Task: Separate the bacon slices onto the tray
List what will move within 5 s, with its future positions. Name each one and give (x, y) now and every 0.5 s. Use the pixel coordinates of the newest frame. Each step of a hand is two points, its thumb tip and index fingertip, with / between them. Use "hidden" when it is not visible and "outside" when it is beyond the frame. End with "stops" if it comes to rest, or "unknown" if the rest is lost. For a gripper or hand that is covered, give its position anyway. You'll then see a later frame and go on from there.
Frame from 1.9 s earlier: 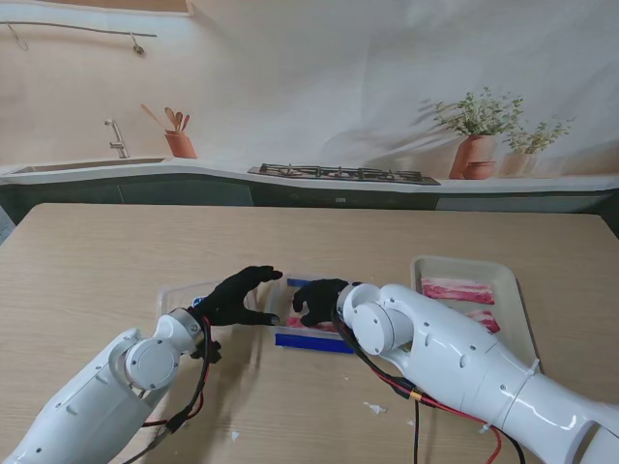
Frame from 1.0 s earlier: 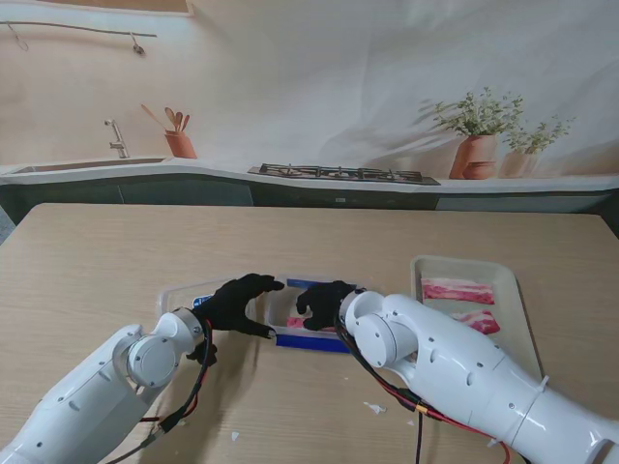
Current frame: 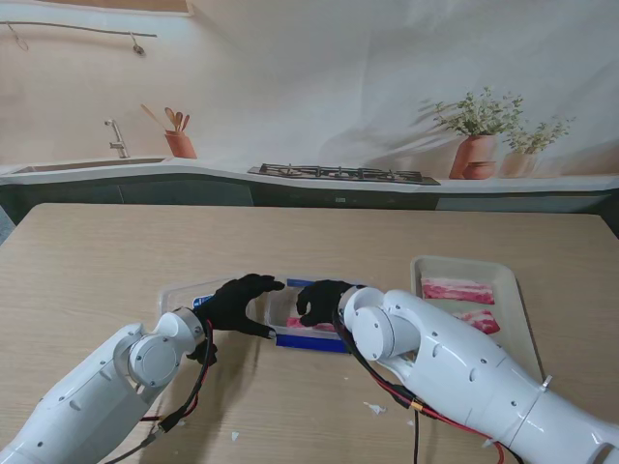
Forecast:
pink bacon slice: (322, 322) (322, 322) (322, 322) (321, 323) (318, 325) (316, 326) (316, 326) (315, 324) (317, 313) (341, 295) (402, 283)
right robot hand: (302, 323)/(301, 313) (302, 324)/(301, 315) (300, 327)/(299, 316) (300, 324)/(301, 315) (301, 329)/(301, 316) (309, 331)/(303, 318) (312, 331)/(303, 318) (313, 327)/(303, 314) (318, 313)/(305, 298) (342, 297)/(329, 282) (404, 287)/(390, 272)

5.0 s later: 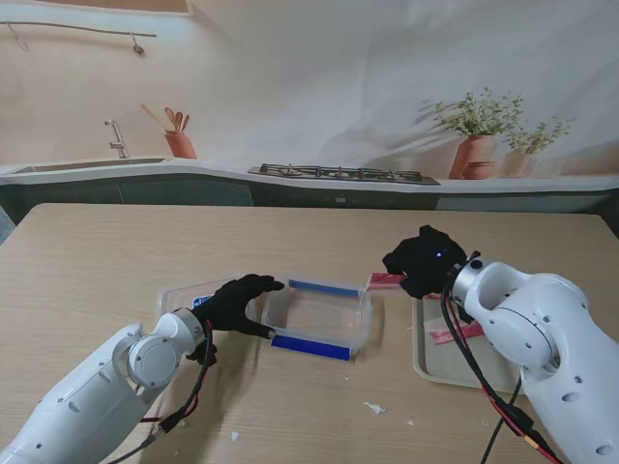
pink bacon slice: (402, 283) (454, 318) (464, 339) (462, 347) (463, 346) (467, 356) stops
left robot hand: (274, 334)/(284, 285) (276, 334)/(285, 285) (277, 334)/(285, 285) (277, 334)/(285, 285) (277, 334)/(285, 285) (277, 334)/(285, 285) (276, 332)/(284, 282) (277, 324)/(283, 274) (276, 311)/(279, 258) (269, 300)/(266, 243) (264, 308)/(260, 252)
right robot hand: (404, 287)/(390, 272) (455, 322)/(440, 304) (466, 346)/(453, 326) (461, 352)/(449, 334) (462, 350)/(450, 332) (459, 354)/(452, 338) (451, 348)/(447, 329) (440, 337)/(439, 315) (421, 320)/(421, 293) (364, 292)/(364, 259) (308, 286)/(309, 254)

